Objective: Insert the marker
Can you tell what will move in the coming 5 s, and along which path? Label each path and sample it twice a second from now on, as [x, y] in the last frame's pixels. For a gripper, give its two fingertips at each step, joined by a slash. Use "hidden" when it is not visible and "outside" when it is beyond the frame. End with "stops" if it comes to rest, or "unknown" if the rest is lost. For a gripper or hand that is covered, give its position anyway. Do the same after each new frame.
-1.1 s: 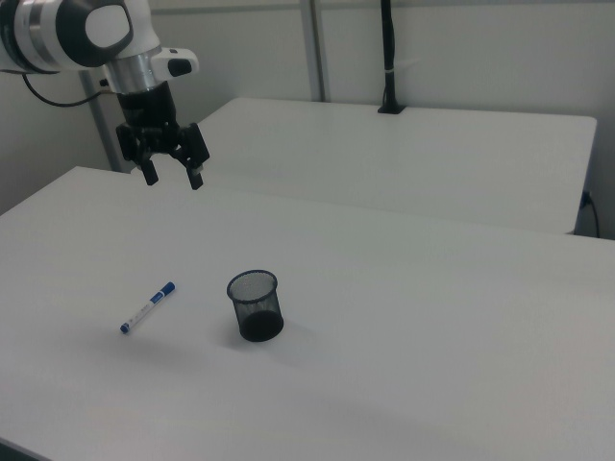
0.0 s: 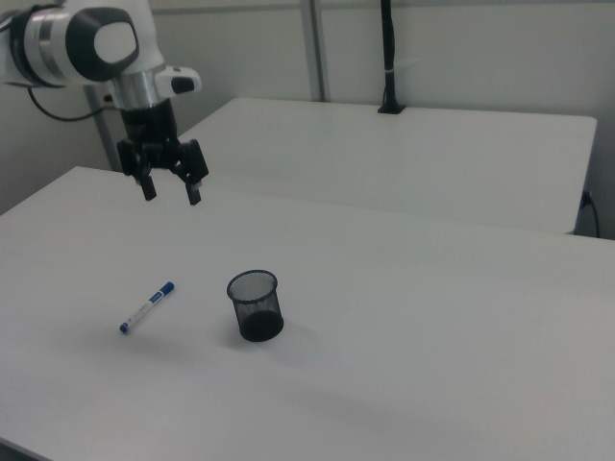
blue and white marker: [148, 307] [148, 307] [147, 307] [145, 307] [157, 293] [199, 250] [220, 250] [238, 258] [254, 266] [256, 278] [258, 290]
gripper: [196, 202]/[155, 198] [179, 239]/[140, 236] [175, 270]/[146, 264] [171, 289]/[154, 285] [165, 292]/[159, 290] [213, 236]/[207, 234] [282, 214]/[275, 212] [283, 234]/[276, 232] [272, 244]/[264, 242] [275, 235]/[240, 228] [218, 208]/[179, 204]

